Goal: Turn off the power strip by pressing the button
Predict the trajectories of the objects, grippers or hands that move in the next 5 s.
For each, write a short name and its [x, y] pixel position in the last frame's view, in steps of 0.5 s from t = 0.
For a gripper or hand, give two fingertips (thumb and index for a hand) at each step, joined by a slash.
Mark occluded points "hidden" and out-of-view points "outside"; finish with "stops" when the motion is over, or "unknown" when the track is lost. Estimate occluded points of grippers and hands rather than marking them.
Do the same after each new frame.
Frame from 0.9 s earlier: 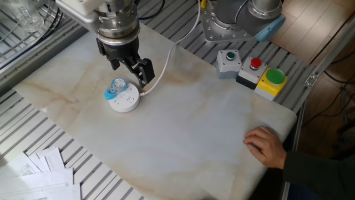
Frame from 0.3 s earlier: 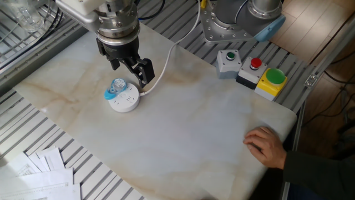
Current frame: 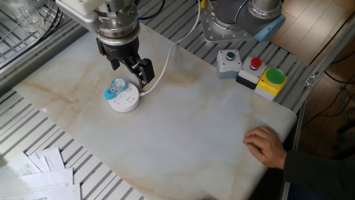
human hand: [247, 145]/[243, 142] [247, 145]/[243, 142] [246, 146]/[243, 142] [246, 146]/[243, 142] [246, 146]/[243, 142] [226, 138]/[223, 131] [192, 121]/[187, 108] [158, 105]/[154, 94] [151, 102]/[148, 91] stops
gripper: [143, 83]/[119, 67] [131, 78]/[131, 78] [114, 74]/[113, 74] [105, 71]/[105, 70] [121, 74]/[120, 74] [120, 68]/[120, 68] [115, 57]/[115, 57] [114, 58]/[114, 58] [132, 78]/[132, 78] [137, 94]/[137, 94] [117, 99]/[116, 99]

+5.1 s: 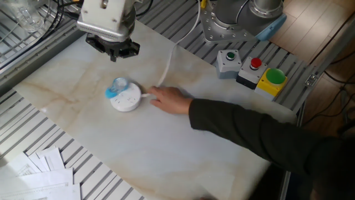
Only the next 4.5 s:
round white power strip: [125, 97] [118, 104] stops
blue plug-in device: [117, 88] [109, 94] stops
human hand: [151, 102]/[148, 91] [208, 134]/[205, 129] [230, 143]/[228, 140] stops
gripper: [132, 97]/[132, 97] [114, 100]/[114, 99] [113, 100]/[112, 100] [113, 100]/[113, 100] [112, 100]/[112, 100] [113, 100]/[113, 100] [115, 99]/[114, 99] stops

